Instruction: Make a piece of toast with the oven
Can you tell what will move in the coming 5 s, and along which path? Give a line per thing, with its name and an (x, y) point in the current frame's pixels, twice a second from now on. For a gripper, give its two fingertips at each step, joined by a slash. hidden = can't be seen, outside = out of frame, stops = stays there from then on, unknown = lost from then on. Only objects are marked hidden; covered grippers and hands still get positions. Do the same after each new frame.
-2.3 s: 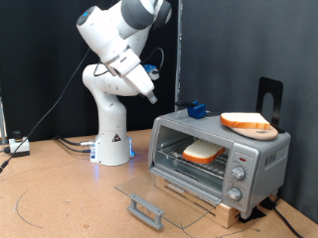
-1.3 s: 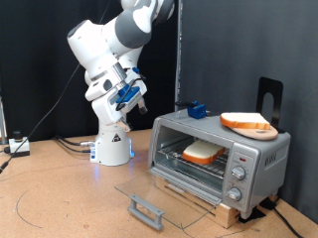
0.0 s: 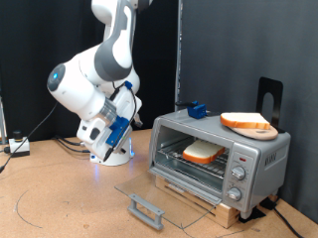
glass oven door with grey handle: (163, 198) (163, 198) (163, 198) (163, 198) (163, 198) (163, 193) (164, 187) (168, 176) (176, 166) (188, 159) (189, 159)
gripper: (124, 151)/(139, 128) (119, 170)/(135, 148) (102, 186)/(119, 164) (91, 198)/(108, 175) (110, 200)/(125, 177) (125, 193)/(137, 170) (127, 174)/(136, 149) (133, 157)/(140, 132) (145, 143)/(151, 118) (161, 129)/(165, 104) (167, 123)/(172, 99)

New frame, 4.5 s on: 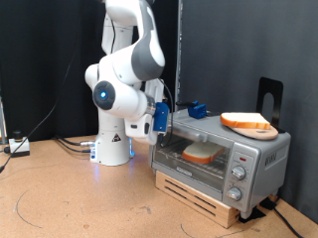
gripper: (161, 129)/(165, 104) (167, 123)/(172, 99) (152, 129)/(161, 104) (144, 134)/(154, 109) (131, 139)/(141, 113) (139, 141)/(148, 114) (149, 154)/(159, 125) (153, 156)/(162, 127) (168, 165)/(177, 135) (177, 168)/(185, 138) (194, 187)/(203, 156)

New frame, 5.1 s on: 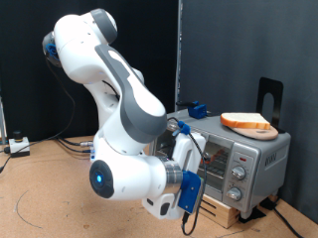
gripper: (197, 191)/(207, 161) (202, 193)/(209, 162) (209, 206)/(213, 176) (216, 213)/(220, 183) (223, 213)/(226, 184) (228, 213)/(231, 184) (231, 212)/(234, 183) (233, 205)/(234, 190) (234, 197)/(234, 194) stops

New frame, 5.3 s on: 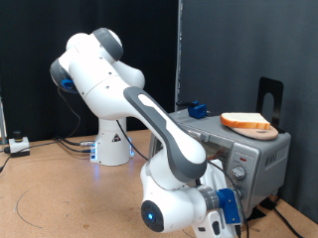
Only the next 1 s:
gripper: (235, 197)/(234, 194) (236, 200)/(235, 197) (238, 211)/(236, 187)

